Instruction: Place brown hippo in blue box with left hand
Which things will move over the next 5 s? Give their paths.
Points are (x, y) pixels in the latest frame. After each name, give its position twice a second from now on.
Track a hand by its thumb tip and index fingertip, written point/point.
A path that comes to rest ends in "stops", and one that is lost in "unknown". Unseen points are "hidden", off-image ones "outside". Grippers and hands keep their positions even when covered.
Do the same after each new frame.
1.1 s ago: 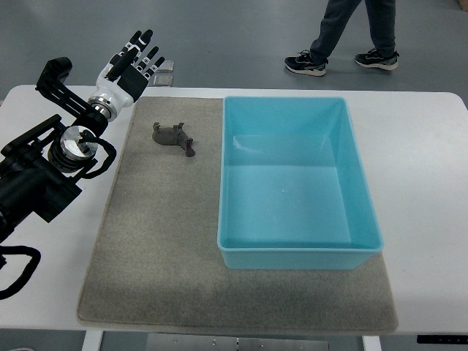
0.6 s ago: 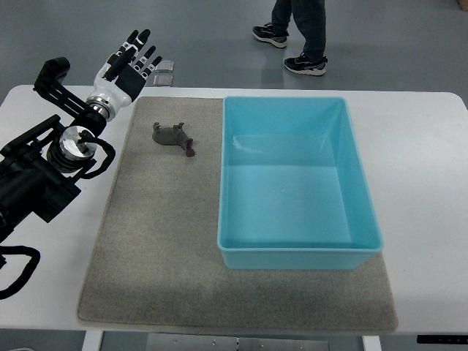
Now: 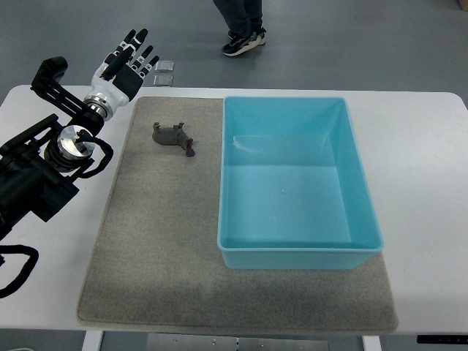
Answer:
brown toy hippo: (173, 137) (173, 137) (173, 137) (173, 137) (173, 137) (173, 137) (173, 137) (173, 139) (173, 140) (175, 137) (182, 120)
black and white robot hand: (146, 30)/(134, 31) (150, 28)/(134, 23) (157, 45)/(143, 27) (169, 87)/(166, 49) (175, 120)/(183, 71) (173, 139)/(192, 93) (172, 158)/(201, 114) (171, 156)/(196, 123) (170, 154)/(191, 132) (171, 145)/(187, 134) (179, 127)/(194, 115)

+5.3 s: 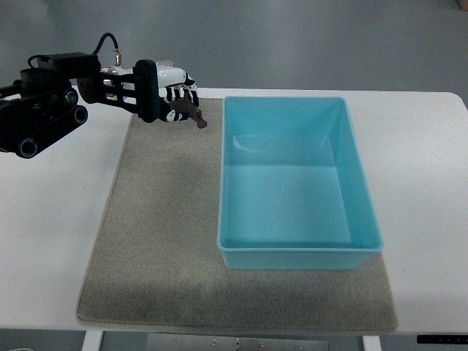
brown toy hippo: (186, 110) (218, 109) (250, 109) (277, 134) (282, 154) (289, 169) (294, 178) (290, 179) stops
black and white robot hand: (184, 117)/(197, 105) (214, 117)/(231, 104) (245, 116)/(264, 103) (274, 141)/(294, 129) (279, 163)/(298, 151) (282, 177)/(305, 159) (274, 167)/(299, 143) (251, 125)/(269, 95) (229, 88)/(230, 41) (203, 53)/(182, 4) (175, 26)/(146, 3)

